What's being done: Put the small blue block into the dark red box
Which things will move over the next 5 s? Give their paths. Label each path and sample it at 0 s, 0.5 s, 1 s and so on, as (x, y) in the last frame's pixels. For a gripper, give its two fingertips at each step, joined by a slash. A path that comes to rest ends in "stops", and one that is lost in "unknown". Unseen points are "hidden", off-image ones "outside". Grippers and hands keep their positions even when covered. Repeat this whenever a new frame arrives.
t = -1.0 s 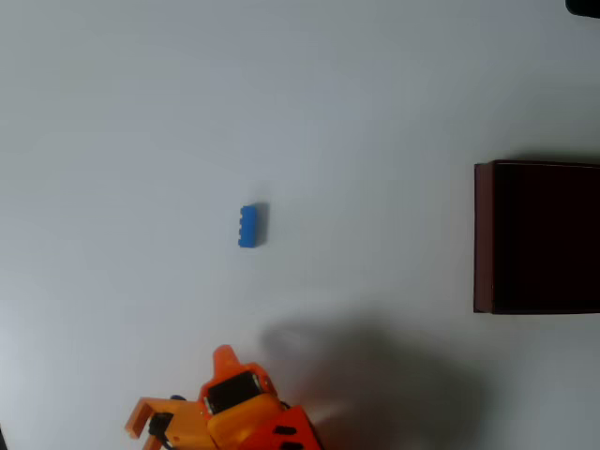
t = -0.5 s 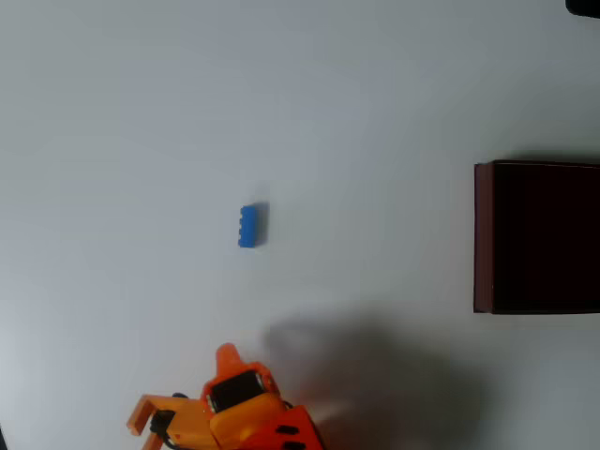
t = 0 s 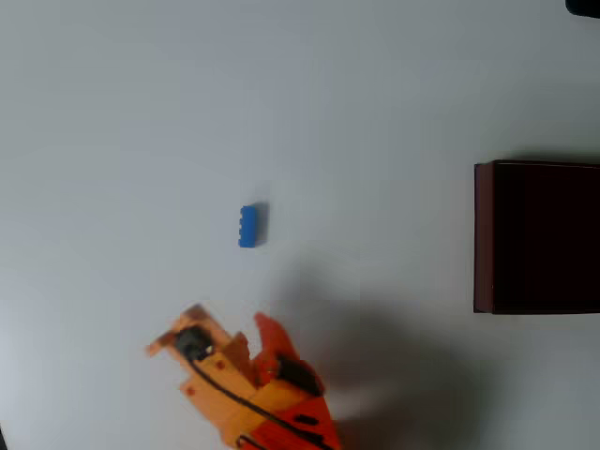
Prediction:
small blue block: (247, 227) (247, 227) hidden hidden hidden hidden hidden hidden hidden hidden (547, 208)
orange robot gripper: (258, 314)/(242, 335) (296, 315)/(251, 316) (289, 281)/(244, 280) (282, 248)/(237, 244) (265, 229)/(236, 226) (260, 213)/(239, 211) (382, 196)/(361, 202) (523, 225)/(505, 233) (444, 268)/(433, 278) (310, 311)/(308, 324) (230, 337)/(232, 352)

